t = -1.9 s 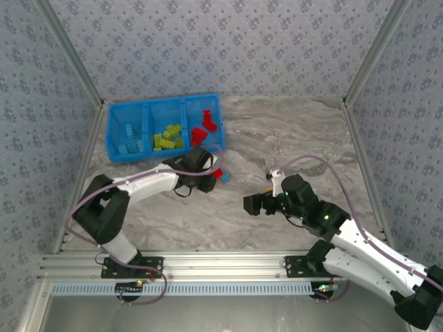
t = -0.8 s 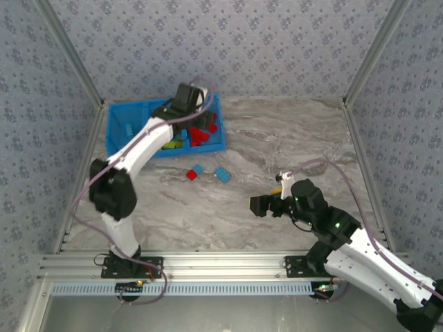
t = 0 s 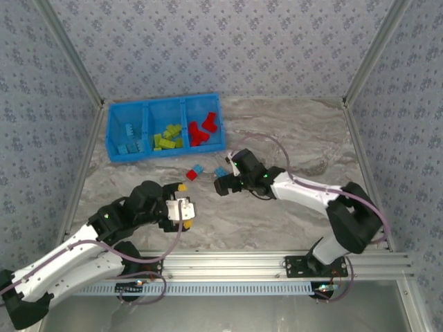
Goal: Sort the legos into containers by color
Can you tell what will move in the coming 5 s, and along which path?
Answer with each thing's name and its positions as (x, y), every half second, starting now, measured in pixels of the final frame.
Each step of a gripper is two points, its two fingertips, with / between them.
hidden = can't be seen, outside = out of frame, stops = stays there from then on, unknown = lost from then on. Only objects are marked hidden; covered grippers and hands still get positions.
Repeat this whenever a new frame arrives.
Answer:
long blue lego brick: (223, 175) hidden hidden (226, 169) (226, 172) (225, 174) hidden (131, 130) hidden hidden (127, 127)
robot's left gripper: (186, 191)/(191, 218) (183, 188)/(188, 216) (171, 173)/(189, 193) (198, 164)/(213, 159) (220, 168)/(229, 165) (223, 166)/(226, 166) (131, 122)/(135, 120) (116, 121)/(124, 116) (129, 123)/(139, 118) (140, 159)/(154, 163) (129, 160)/(152, 167)
robot's right gripper: (219, 184)/(240, 176) (215, 178)/(227, 172) (224, 181)/(230, 178) (224, 174)/(229, 169) (220, 177)/(225, 172) (215, 183)/(230, 166) (224, 186)/(243, 166) (235, 191)/(254, 172) (222, 189)/(244, 174) (183, 174)/(206, 170) (186, 167)/(207, 171)

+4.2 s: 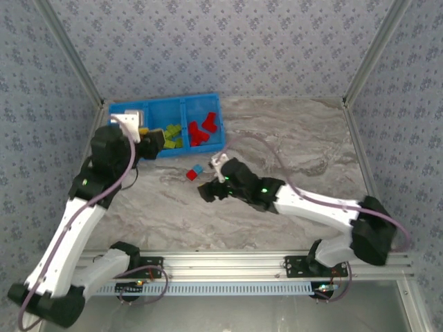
small red lego brick: (191, 175) hidden hidden hidden (230, 157) (227, 153) (221, 146) (216, 140) stops
robot's left gripper: (148, 130)/(160, 131) (135, 163)/(151, 167) (128, 161)/(152, 168) (129, 161)/(153, 169) (162, 171)/(180, 192) (165, 173)/(181, 195) (165, 171)/(181, 192) (159, 165)/(179, 175) (180, 167)/(198, 171) (195, 167)/(203, 169) (197, 169)/(203, 171)
robot's right gripper: (202, 186)/(221, 173) (183, 171)/(206, 171) (187, 168)/(206, 172) (197, 176)/(207, 178) (230, 172)/(235, 173) (210, 135)/(215, 133) (208, 128)/(219, 125) (230, 155)/(249, 145) (243, 186)/(263, 173) stops

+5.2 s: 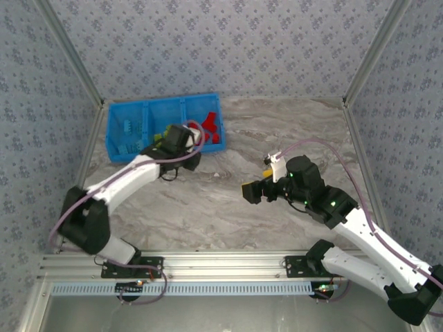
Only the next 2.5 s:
robot's left gripper: (189, 155)/(196, 157) (119, 126)/(127, 124) (115, 127)/(132, 119) (137, 165)/(160, 165) (128, 169)/(152, 169) (125, 160)/(148, 157)
robot's right gripper: (242, 185)/(263, 175) (243, 184)/(263, 173) (253, 179)/(276, 171) (304, 173)/(331, 178) (301, 165)/(325, 169) (300, 159)/(323, 163)

